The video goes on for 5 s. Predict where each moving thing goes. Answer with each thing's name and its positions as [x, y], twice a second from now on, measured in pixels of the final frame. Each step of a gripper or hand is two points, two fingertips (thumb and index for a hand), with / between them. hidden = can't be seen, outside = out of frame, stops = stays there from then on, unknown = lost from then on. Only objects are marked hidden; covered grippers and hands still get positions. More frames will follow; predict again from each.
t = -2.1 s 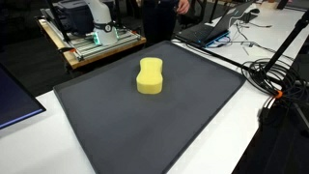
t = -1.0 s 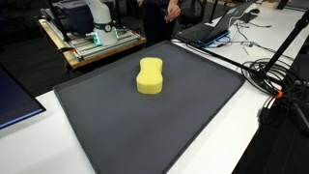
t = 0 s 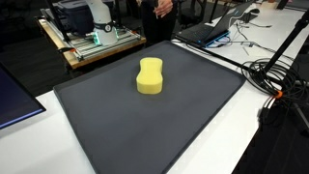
thin wooden stick: [156, 13] [161, 8] [165, 4] [167, 3] [168, 2] [169, 2] [169, 2] [168, 3] [167, 5] [169, 9] [173, 12]
hand on the left: outside outside outside outside outside outside [142, 2]/[140, 6] [143, 3]/[141, 7] [142, 4]/[139, 9] [137, 4]/[133, 8] [136, 3]/[133, 7]
hand on the right: [156, 9]/[156, 13] [161, 5]/[161, 9] [165, 2]/[165, 6] [167, 1]/[168, 5] [167, 1]/[169, 5] [168, 1]/[169, 5] [172, 4]/[173, 8] [177, 6]/[177, 11] [177, 5]/[178, 10] [170, 1]/[172, 4] outside
gripper: [154, 1]/outside outside outside outside outside outside outside outside outside outside outside

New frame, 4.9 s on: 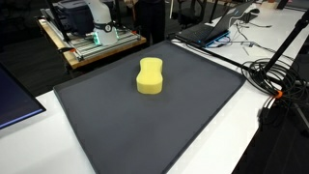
thin wooden stick: [171, 9] [177, 20] [183, 30] [187, 41] [186, 51] [184, 59] [178, 66] [164, 81] hidden [140, 98] [138, 95]
hand on the left: [135, 3]/[132, 7] [139, 3]/[136, 6] [144, 2]/[141, 6] [147, 2]/[143, 7] [146, 4]/[142, 9] [147, 4]/[141, 10] [145, 4]/[140, 9] [142, 2]/[138, 6] outside [139, 4]/[136, 8] [137, 3]/[135, 7]
hand on the right: outside outside outside [168, 4]/[164, 7] [167, 3]/[163, 7] [172, 2]/[173, 6] [171, 2]/[172, 6] outside outside [175, 4]/[176, 8] [174, 4]/[176, 8]
gripper: outside [180, 4]/[181, 4] [186, 18]/[188, 19] [197, 30]/[198, 31] [198, 38]/[200, 39] [191, 47]/[193, 47] [184, 55]/[187, 55] [163, 74]/[167, 74] [146, 87]/[149, 87] [135, 94]/[138, 93] [128, 91]/[131, 90]

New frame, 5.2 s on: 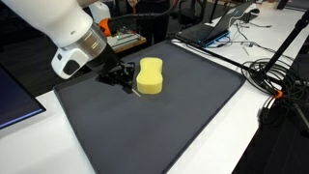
thin wooden stick: [136, 92] [130, 87] [122, 79] [117, 69] [118, 58] [122, 56] [127, 53] [137, 40] [147, 29] [158, 29] [169, 29]
hand on the left: [136, 3]/[134, 7] [135, 2]/[133, 5] [135, 1]/[132, 5] [135, 1]/[132, 4] [135, 1]/[132, 5] [135, 1]/[132, 5] [135, 1]/[132, 5] outside outside outside [142, 2]/[139, 6]
gripper: [127, 88]/[129, 87] [120, 82]/[123, 81] [113, 74]/[115, 73] [108, 62]/[110, 61] [110, 49]/[113, 49] [112, 49]/[114, 48] [120, 45]/[123, 44] [133, 28]/[135, 28] [147, 16]/[149, 16] [161, 10]/[163, 10] [171, 16]/[173, 16]

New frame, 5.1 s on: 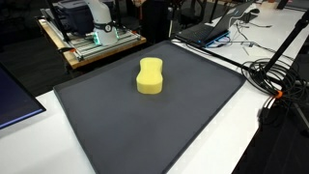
thin wooden stick: [170, 29] [166, 40] [161, 52] [158, 65] [156, 74] [156, 77] [156, 78] [156, 79] [155, 77] [155, 72] [156, 65]
gripper: [172, 17]/[174, 17] [173, 29]/[175, 29] [163, 40]/[165, 40] [156, 53]/[159, 53] [155, 67]/[158, 67] [156, 70]/[158, 69] [156, 71]/[158, 71] [156, 72]/[158, 72] [155, 71]/[157, 71] [151, 64]/[153, 63] [148, 50]/[150, 50]

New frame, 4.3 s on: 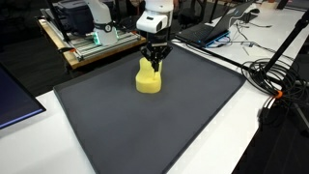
thin wooden stick: [154, 75] [156, 68] [157, 61] [160, 58] [165, 63] [169, 65] [171, 69] [168, 74] [163, 79] [157, 84] [149, 86]
hand on the left: [140, 3]/[137, 7] [140, 3]/[137, 7] [141, 3]/[138, 7] [142, 2]/[139, 7] [146, 2]/[142, 6] [147, 2]/[144, 6] [147, 3]/[143, 6] [146, 3]/[142, 7] [145, 4]/[141, 8] [144, 4]/[140, 8] [142, 4]/[138, 8]
hand on the right: [174, 7]/[176, 11] [174, 7]/[176, 11] [174, 7]/[175, 11] [174, 7]/[175, 12] outside outside [177, 4]/[179, 10] [170, 4]/[174, 11] [159, 4]/[164, 12] [152, 5]/[158, 13] [161, 6]/[165, 13]
gripper: [153, 68]/[156, 67] [149, 57]/[151, 57] [150, 45]/[153, 45] [161, 47]/[164, 47] [169, 53]/[171, 54] [174, 55]/[175, 56] [177, 59]/[179, 60] [177, 65]/[178, 65] [167, 70]/[169, 69] [157, 78]/[160, 77] [146, 87]/[149, 86]

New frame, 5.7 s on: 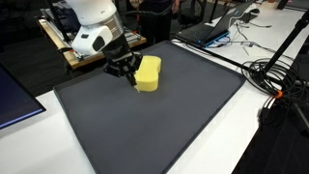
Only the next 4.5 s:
thin wooden stick: [137, 88] [131, 71] [134, 55] [142, 41] [147, 34] [152, 28] [154, 37] [156, 46] [157, 54] [156, 58]
gripper: [130, 81]/[133, 80] [123, 62]/[126, 61] [127, 45]/[130, 43] [138, 30]/[140, 29] [148, 17]/[151, 17] [151, 16]/[153, 16] [154, 24]/[156, 24] [157, 37]/[159, 36] [157, 47]/[159, 47] [157, 51]/[159, 51]

